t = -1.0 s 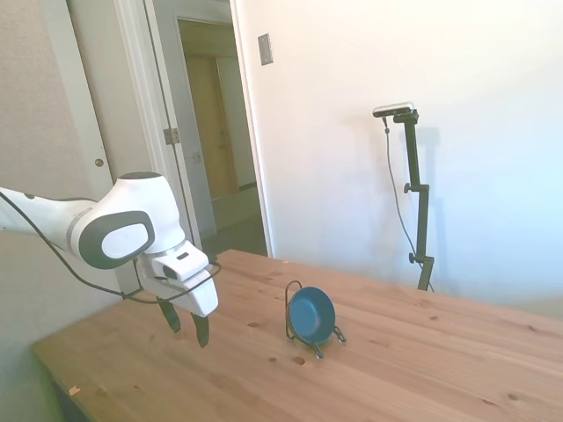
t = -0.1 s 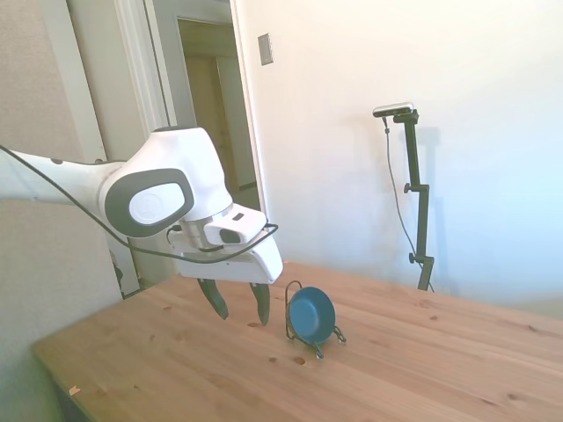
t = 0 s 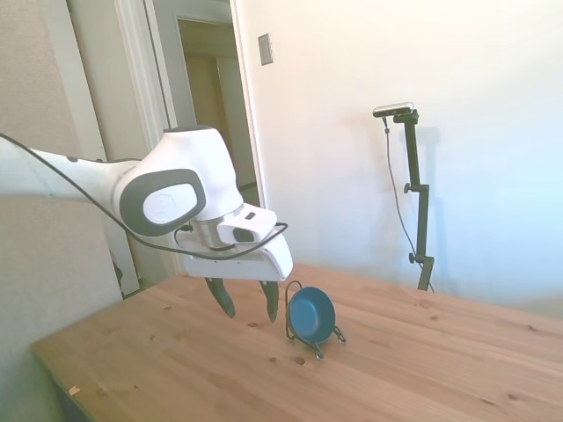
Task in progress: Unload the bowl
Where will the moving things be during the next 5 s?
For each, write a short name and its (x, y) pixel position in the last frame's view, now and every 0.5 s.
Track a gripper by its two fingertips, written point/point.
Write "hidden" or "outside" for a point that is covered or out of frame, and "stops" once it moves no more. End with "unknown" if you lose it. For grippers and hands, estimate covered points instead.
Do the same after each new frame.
blue bowl: (311, 315) (311, 315) (311, 315) (311, 315) (311, 315) (312, 314) (314, 312) (315, 308) (292, 306) (273, 325) (256, 348)
gripper: (270, 318)/(233, 314) (305, 314)/(266, 310) (311, 315)/(273, 313) (310, 314)/(275, 315) (301, 316)/(266, 318) (300, 316)/(283, 317) (293, 316)/(289, 316) (290, 307)/(290, 307) (265, 302)/(265, 302) (221, 346)/(221, 346) (220, 360)/(220, 360)

